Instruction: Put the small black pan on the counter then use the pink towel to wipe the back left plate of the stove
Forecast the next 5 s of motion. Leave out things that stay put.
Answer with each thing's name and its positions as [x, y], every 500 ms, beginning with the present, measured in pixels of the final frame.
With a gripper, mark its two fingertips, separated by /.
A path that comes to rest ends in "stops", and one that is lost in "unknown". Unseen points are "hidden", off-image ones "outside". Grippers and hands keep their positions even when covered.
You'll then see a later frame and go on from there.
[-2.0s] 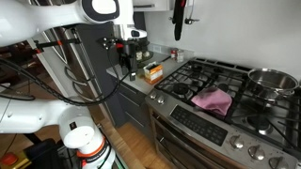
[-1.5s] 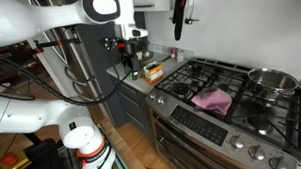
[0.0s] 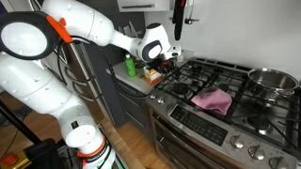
gripper: [179, 79]/[170, 73] [180, 79]/[171, 74] [186, 78]/[177, 74] [189, 75]/[181, 71] [194, 72]/[186, 68] [196, 71]/[187, 67] [196, 71]/[188, 67] [193, 73]/[185, 68] [191, 73]/[186, 70] [192, 73]/[187, 70] [191, 72]/[190, 71]

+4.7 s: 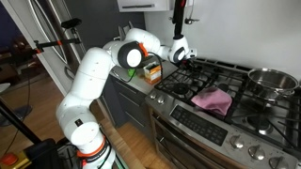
small black pan: [197, 69] [196, 67] [194, 66] [193, 66] stops
gripper: [192, 72]/[189, 70] [191, 71]/[190, 70] [191, 70]/[189, 69] [189, 69]/[187, 68] [187, 69]/[185, 69] [189, 70]/[184, 69] [192, 69]/[184, 66] [197, 68]/[189, 64] [196, 71]/[189, 66] [194, 70]/[191, 68] [193, 68]/[193, 67]

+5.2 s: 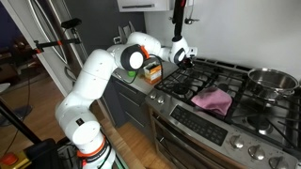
small black pan: [191, 65] [188, 64] [183, 63] [176, 64] [171, 67] stops
gripper: [193, 67]/[192, 67] [190, 66]/[190, 65] [187, 64]/[186, 64] [178, 64]/[177, 63] [175, 68]/[174, 68] [175, 70]/[174, 69] [177, 70]/[173, 67] [189, 60]/[181, 56] [207, 62]/[199, 59] [219, 85]/[213, 80] [214, 98]/[210, 91]

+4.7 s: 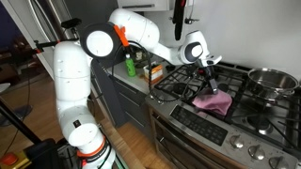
pink towel: [214, 101] [214, 102] [214, 102] [213, 100] [211, 89] [200, 75] [195, 72] [195, 73] [195, 72] [196, 70] [196, 69]
gripper: [217, 94]/[212, 88] [212, 99]/[209, 92] [211, 95]/[210, 92] [211, 90]/[211, 89] [209, 78]/[209, 77] [195, 62]/[195, 62] [189, 61]/[189, 61] [191, 64]/[190, 64] [199, 63]/[198, 62] [205, 62]/[204, 62] [194, 59]/[193, 59]

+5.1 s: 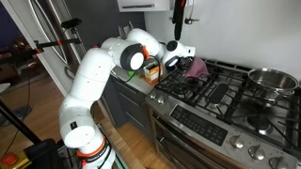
pink towel: [196, 69] [193, 67] [201, 67] [204, 67] [200, 66] [199, 67] [200, 67] [203, 67] [209, 65] [205, 67] [198, 65]
gripper: [192, 58]/[192, 58] [189, 54]/[188, 54] [203, 63]/[202, 62] [209, 59]/[209, 58] [195, 58]/[195, 58] [186, 54]/[185, 53] [194, 63]/[193, 62] [206, 62]/[206, 61] [214, 58]/[213, 58] [201, 60]/[201, 60] [192, 52]/[191, 52]

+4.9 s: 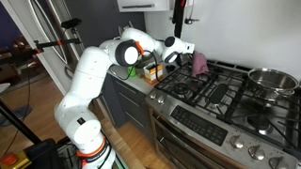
pink towel: [199, 64] [195, 66] [197, 67] [207, 67] [214, 67] [208, 69] [198, 66] [195, 66] [197, 68] [198, 70] [198, 70]
gripper: [194, 54]/[193, 53] [187, 52]/[187, 51] [195, 62]/[195, 61] [208, 63]/[207, 62] [217, 57]/[216, 57] [201, 59]/[201, 58] [189, 54]/[188, 54] [190, 60]/[190, 59] [199, 64]/[198, 62] [202, 63]/[198, 58] [201, 60]/[195, 53]

